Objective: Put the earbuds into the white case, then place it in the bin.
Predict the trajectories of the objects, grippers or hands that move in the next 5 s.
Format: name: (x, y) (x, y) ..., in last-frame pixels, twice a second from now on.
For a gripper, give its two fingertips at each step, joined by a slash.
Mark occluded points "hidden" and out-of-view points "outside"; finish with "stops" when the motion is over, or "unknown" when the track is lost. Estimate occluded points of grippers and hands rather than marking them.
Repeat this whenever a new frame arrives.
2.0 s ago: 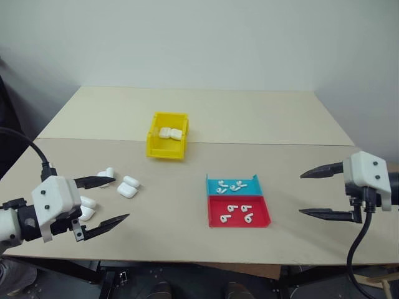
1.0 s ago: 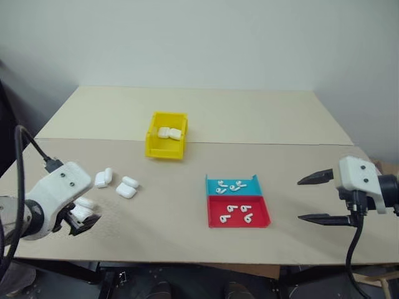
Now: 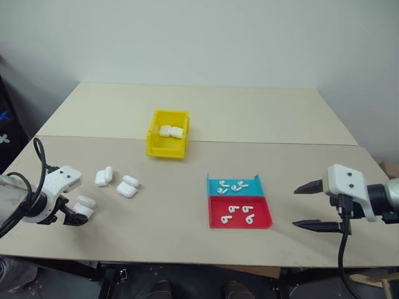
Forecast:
white earbud case: (85, 207) (85, 207) (85, 207) (90, 204) (138, 178) (171, 195) (171, 200) stops
left gripper: (76, 196)/(88, 220) (82, 197)/(94, 218) (83, 198)/(95, 218) (87, 198)/(98, 214) (134, 172)/(148, 191) (167, 188)/(183, 209) (167, 193)/(184, 214) stops
right gripper: (294, 192)/(292, 223) (295, 192)/(293, 223) (295, 193)/(293, 224) (296, 193)/(293, 224) (287, 184)/(289, 217) (259, 199)/(277, 233) (245, 206)/(261, 225) (243, 207)/(256, 223) (242, 207)/(254, 222) (241, 207)/(252, 222) (243, 210)/(252, 222)

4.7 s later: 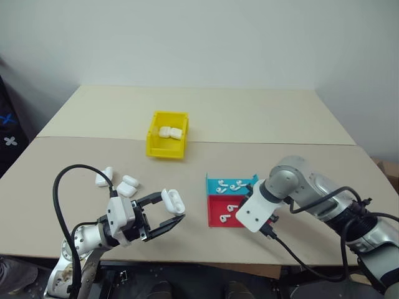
white earbud case: (173, 202) (173, 202) (173, 203) (173, 203) (174, 199) (181, 181) (201, 180) (207, 183) (209, 186) stops
white earbud: hidden hidden hidden hidden hidden (241, 156) (233, 134) (212, 158) (207, 168) (209, 171) (212, 173)
left gripper: (169, 194)/(186, 215) (169, 195)/(185, 215) (169, 195)/(185, 216) (169, 196)/(185, 216) (170, 191)/(186, 212) (177, 175)/(196, 198) (197, 171)/(217, 200) (203, 173)/(221, 206) (204, 175)/(222, 210) stops
right gripper: (241, 207)/(252, 222) (244, 212)/(251, 222) (246, 215)/(251, 222) (245, 215)/(250, 222) (243, 204)/(247, 212) (238, 151)/(237, 162) (231, 124)/(229, 138) (210, 149)/(208, 163) (203, 161)/(202, 175) (206, 163)/(205, 178) (208, 166)/(207, 180)

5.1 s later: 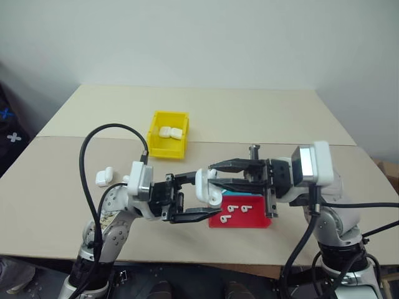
white earbud case: (209, 188) (199, 201) (188, 214) (181, 224) (185, 221) (186, 221) (186, 220) (186, 220) (186, 220) (187, 219) (191, 206)
white earbud: (212, 174) (202, 189) (192, 204) (185, 216) (189, 213) (189, 212) (189, 212) (189, 212) (189, 212) (189, 211) (194, 197)
white earbud: hidden hidden hidden (241, 184) (241, 184) (241, 184) (241, 184) (241, 184) (241, 184) (241, 184) (247, 158)
left gripper: (204, 176)/(222, 211) (195, 189)/(210, 222) (186, 202)/(198, 233) (179, 212)/(190, 241) (183, 210)/(195, 238) (184, 209)/(195, 237) (184, 209)/(195, 236) (184, 209)/(195, 236) (184, 209)/(195, 236) (184, 208)/(196, 235) (188, 194)/(201, 222)
right gripper: (208, 167)/(208, 181) (221, 166)/(222, 180) (234, 165)/(236, 178) (243, 167)/(247, 179) (239, 175)/(243, 185) (237, 179)/(241, 188) (237, 180)/(240, 188) (238, 181)/(240, 188) (238, 181)/(240, 188) (238, 181)/(240, 188) (245, 154)/(245, 161)

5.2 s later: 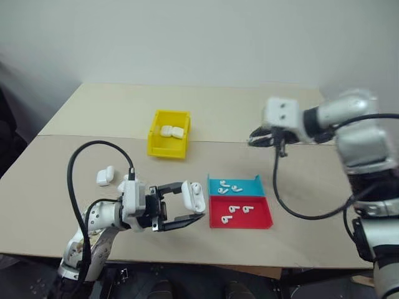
white earbud case: (194, 197) (213, 172) (217, 166) (217, 166) (217, 166) (217, 166) (218, 171) (229, 169) (231, 169) (233, 170) (222, 151)
white earbud: (196, 188) (216, 163) (221, 157) (220, 157) (221, 157) (220, 157) (221, 162) (233, 162) hidden hidden hidden
white earbud: (251, 140) (264, 129) (243, 145) (228, 160) (226, 164) (224, 172) (224, 177) (235, 174) hidden hidden hidden
left gripper: (190, 186)/(205, 214) (209, 162)/(225, 192) (212, 157)/(230, 188) (212, 157)/(231, 188) (212, 157)/(231, 188) (213, 158)/(231, 188) (213, 161)/(229, 192) (226, 160)/(238, 187) (227, 160)/(238, 187) (228, 159)/(238, 186) (216, 143)/(230, 166)
right gripper: (250, 136)/(248, 144) (261, 123)/(257, 136) (240, 139)/(236, 154) (228, 153)/(224, 167) (225, 158)/(221, 172) (221, 162)/(218, 181) (243, 143)/(241, 162) (217, 144)/(216, 147) (219, 151)/(218, 154) (220, 159)/(219, 162) (241, 80)/(241, 83)

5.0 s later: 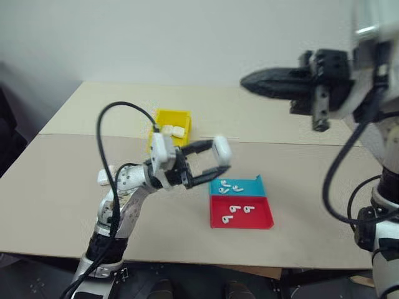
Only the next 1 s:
white earbud case: (222, 151) (175, 111) (173, 133)
left gripper: (216, 143)/(230, 166) (167, 111)/(184, 119) (163, 129)/(183, 131)
right gripper: (241, 80)/(241, 83) (251, 146)/(250, 148) (254, 154)/(253, 156)

